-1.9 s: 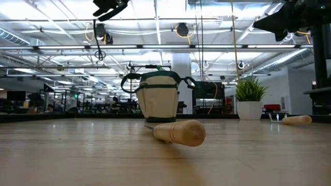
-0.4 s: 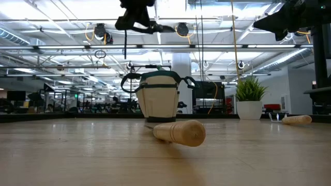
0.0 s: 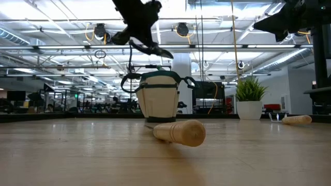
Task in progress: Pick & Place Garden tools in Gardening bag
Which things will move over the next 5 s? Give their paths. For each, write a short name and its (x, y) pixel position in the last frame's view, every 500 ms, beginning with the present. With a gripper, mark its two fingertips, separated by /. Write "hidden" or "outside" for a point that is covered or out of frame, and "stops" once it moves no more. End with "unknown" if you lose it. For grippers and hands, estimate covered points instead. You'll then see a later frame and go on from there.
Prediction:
black pruning shears: (152, 50) (149, 66) hidden hidden hidden hidden hidden hidden hidden hidden hidden
robot's left gripper: (151, 44)/(150, 46) (151, 59)/(149, 61) (151, 73)/(148, 74) (153, 77)/(150, 78) (158, 76)/(154, 78) (160, 74)/(156, 77) (161, 73)/(155, 78) (164, 63)/(158, 68) (160, 29)/(156, 36) (142, 6)/(141, 14) (135, 6)/(136, 14)

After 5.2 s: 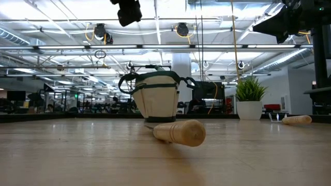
robot's left gripper: (137, 14)/(139, 20) (107, 50)/(110, 52) (50, 53)/(54, 55) outside outside outside outside outside outside (95, 24)/(97, 17) outside
robot's right gripper: (253, 30)/(253, 30) (253, 30)/(253, 30) (253, 30)/(253, 30) (253, 30)/(253, 30) (253, 30)/(253, 30) (253, 30)/(253, 30) (253, 30)/(253, 31) (253, 32)/(253, 32) (252, 23)/(252, 23) (250, 22)/(250, 22) (246, 29)/(245, 29)

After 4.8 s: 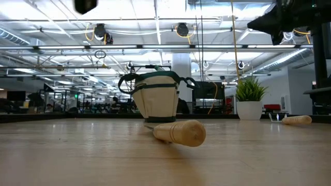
robot's left gripper: outside outside outside outside outside outside outside outside outside outside (201, 4)/outside
robot's right gripper: (247, 27)/(247, 27) (243, 19)/(243, 19) outside (237, 2)/(236, 2) (235, 4)/(235, 4) (235, 4)/(235, 4) (235, 5)/(235, 5) (235, 5)/(235, 5) outside outside outside/(211, 8)

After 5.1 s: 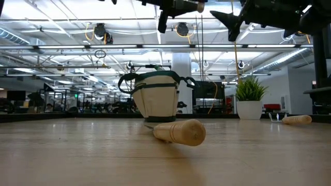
wooden-handled hand rake: (201, 3) (200, 3) (200, 4) (200, 6) (201, 15) (204, 31) (207, 38) (206, 30) (206, 22) (203, 20) (194, 30)
robot's left gripper: (202, 6)/(204, 1) (202, 7)/(204, 2) (202, 8)/(204, 3) (202, 11)/(204, 6) (201, 15)/(203, 10) (189, 37)/(196, 26) (171, 32)/(177, 22) (170, 14)/(176, 1) (169, 7)/outside (171, 9)/outside (172, 11)/outside
robot's right gripper: outside/(209, 12) outside/(193, 8) outside/(191, 7) outside/(192, 2) (193, 6)/(192, 10) (194, 29)/(194, 33) (201, 37)/(201, 40) (198, 30)/(198, 31) (199, 25)/(197, 23) (198, 17)/(196, 14) (190, 40)/(187, 37)

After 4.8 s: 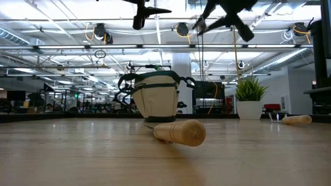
wooden-handled hand rake: (201, 25) (186, 34) (182, 28) (181, 27) (179, 25) (175, 24) (169, 24) (164, 36) (162, 41) (163, 49) (168, 57)
robot's left gripper: (171, 12)/outside (171, 14)/outside (175, 21)/(179, 2) (186, 25)/(190, 6) (189, 17)/(190, 12) (189, 14)/(190, 9) (185, 20)/(186, 14) (173, 41)/(174, 37) (165, 36)/(167, 33) (168, 38)/(170, 36) (174, 43)/(175, 42)
robot's right gripper: (196, 35)/(193, 31) (182, 41)/(179, 37) (178, 32)/(175, 28) (177, 32)/(174, 28) (175, 30)/(173, 26) (173, 28)/(168, 19) (173, 27)/(167, 10) (180, 29)/(175, 14) (187, 31)/(186, 17) (195, 39)/(193, 26) (209, 31)/(212, 20)

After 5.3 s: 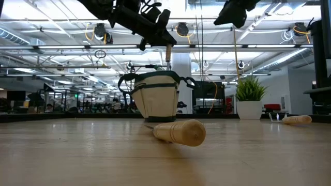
wooden-handled hand rake: (168, 58) (167, 65) (165, 72) (164, 77) (163, 82) hidden hidden hidden hidden hidden hidden
robot's left gripper: (174, 44)/(176, 43) (173, 49)/(175, 48) (170, 59)/(172, 58) (170, 62)/(172, 61) (173, 60)/(175, 59) (174, 77)/(178, 74) (169, 57)/(176, 50) (155, 30)/(160, 20) (147, 29)/(151, 18) (146, 36)/(150, 25) (146, 37)/(151, 26)
robot's right gripper: (215, 23)/(219, 16) (216, 32)/(219, 27) (215, 33)/(218, 29) (215, 32)/(218, 29) (215, 32)/(218, 29) (215, 32)/(218, 29) (215, 32)/(218, 29) (230, 48)/(235, 48) (272, 72)/(281, 73) (289, 73)/(290, 74) (297, 73)/(280, 73)

